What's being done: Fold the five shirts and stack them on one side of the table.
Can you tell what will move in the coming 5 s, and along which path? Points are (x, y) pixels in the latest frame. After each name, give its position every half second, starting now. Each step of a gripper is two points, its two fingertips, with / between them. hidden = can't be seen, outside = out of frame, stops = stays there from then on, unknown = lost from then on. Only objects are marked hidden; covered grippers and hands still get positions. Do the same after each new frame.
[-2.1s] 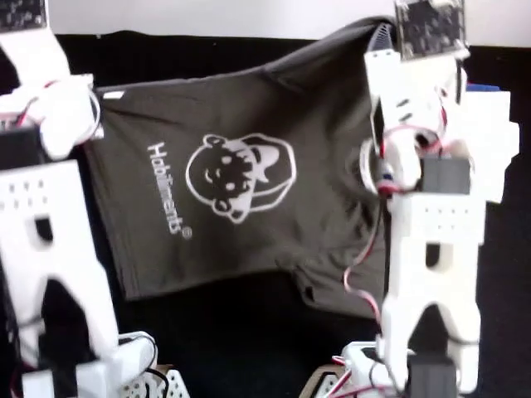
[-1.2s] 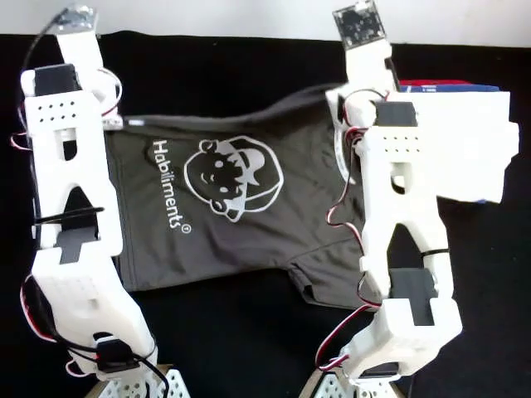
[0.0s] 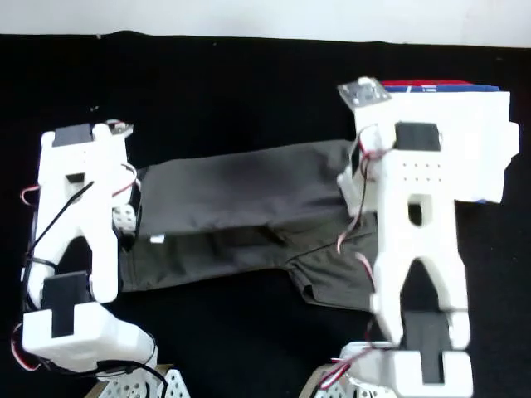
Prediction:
left gripper: (126, 247)/(130, 247) (132, 265)/(136, 266) (134, 280)/(139, 281) (130, 281)/(146, 283) (125, 263)/(153, 266) (120, 243)/(143, 248) (102, 209)/(119, 211) (88, 186)/(105, 184) (117, 201)/(125, 201) (126, 231)/(133, 231) (135, 261)/(140, 260)
right gripper: (371, 216)/(376, 214) (378, 248)/(383, 247) (382, 274)/(387, 273) (381, 285)/(390, 284) (375, 270)/(388, 268) (363, 235)/(375, 233) (355, 211)/(366, 210) (353, 197)/(363, 195) (353, 221)/(363, 218) (340, 251)/(354, 247) (328, 282)/(345, 276)

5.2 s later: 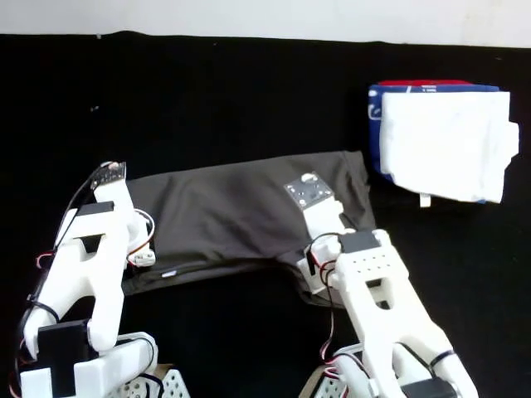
dark grey printed T-shirt: (251, 224) (251, 224) (251, 224) (250, 226) (245, 224) (238, 217) stops
left gripper: (139, 274)/(144, 272) (139, 274)/(144, 272) (139, 274)/(144, 272) (138, 274)/(143, 272) (138, 274)/(143, 272) (138, 274)/(143, 272) (138, 274)/(143, 272) (135, 273)/(140, 271) (127, 270)/(133, 268) (115, 263)/(123, 261) (96, 253)/(129, 241)
right gripper: (323, 294)/(342, 288) (329, 311)/(351, 296) (335, 323)/(353, 307) (338, 318)/(343, 313) (341, 283)/(346, 279) (348, 220)/(353, 217) (347, 177)/(353, 174) (331, 184)/(346, 178) (306, 199)/(320, 193) (288, 213)/(300, 208) (292, 219)/(303, 214)

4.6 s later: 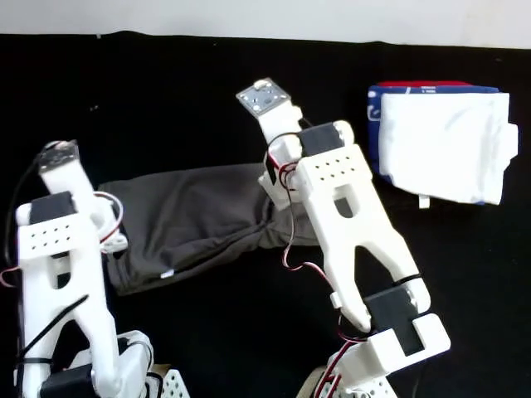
dark grey printed T-shirt: (235, 215) (235, 215) (235, 215) (233, 216) (219, 218) (195, 216) (170, 214) (212, 218) (214, 221) stops
left gripper: (109, 259)/(119, 255) (93, 251)/(131, 237) (101, 252)/(135, 240) (118, 242)/(139, 235) (111, 240)/(117, 239) (123, 221)/(128, 221) (134, 201)/(139, 202) (246, 210)/(251, 211) (260, 206)/(267, 208) (195, 185)/(208, 189) (217, 232)/(231, 237)
right gripper: (290, 215)/(301, 210) (292, 221)/(304, 215) (308, 216)/(320, 209) (348, 218)/(360, 213) (357, 232)/(368, 228) (364, 271)/(373, 269) (370, 311)/(377, 310) (368, 318)/(375, 317) stops

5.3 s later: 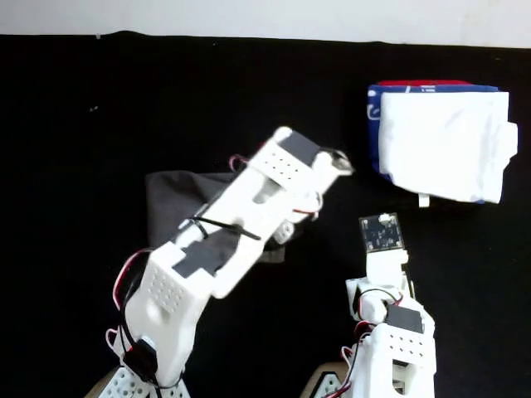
left gripper: (253, 247)/(265, 252) (217, 218)/(228, 223) (219, 193)/(232, 197) (229, 197)/(241, 201) (243, 221)/(252, 225) (231, 198)/(241, 201) (218, 182)/(227, 184) (224, 202)/(231, 205) (242, 175)/(250, 178) (248, 174)/(256, 176) (267, 198)/(274, 201)

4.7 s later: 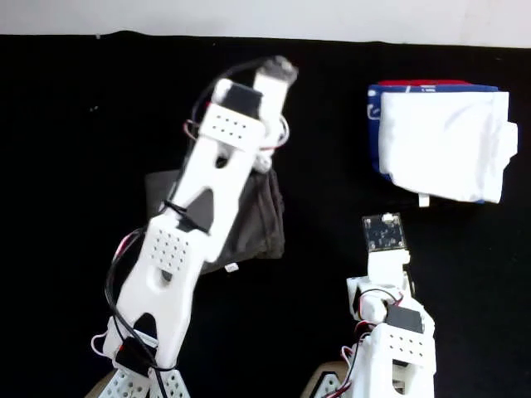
left gripper: (247, 180)/(255, 182) (280, 210)/(286, 213) (265, 208)/(271, 211) (257, 244)/(263, 247) (258, 229)/(263, 233) (227, 193)/(233, 196) (199, 185)/(205, 187) (171, 177)/(177, 177) (149, 210)/(155, 208) (131, 269)/(136, 267) (125, 294)/(130, 292)
right gripper: (368, 318)/(375, 317) (368, 318)/(375, 317) (368, 318)/(375, 317) (368, 318)/(375, 317) (368, 318)/(375, 317) (368, 318)/(375, 317) (368, 318)/(375, 317) (368, 318)/(375, 317) (369, 318)/(376, 317) (370, 318)/(376, 317) (344, 298)/(356, 296)

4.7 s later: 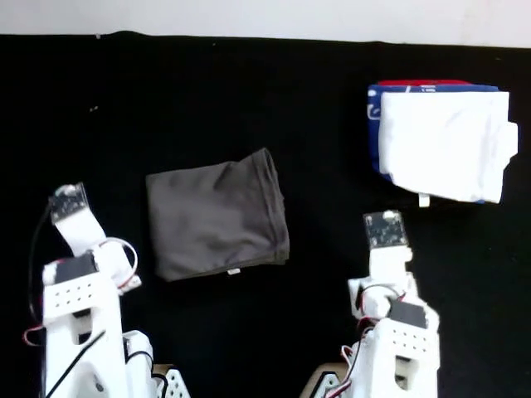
dark grey printed T-shirt: (218, 218) (218, 218) (218, 218) (218, 218) (281, 180) (344, 142) (407, 104) (430, 127) (432, 128) stops
right gripper: (370, 318)/(377, 317) (326, 286)/(342, 282) (282, 253)/(308, 247) (238, 221)/(274, 212) (296, 176)/(322, 171) (354, 131)/(370, 129) (412, 86)/(418, 87) (473, 112)/(480, 113) (471, 100)/(489, 103) (472, 99)/(493, 103) (477, 121)/(489, 124)

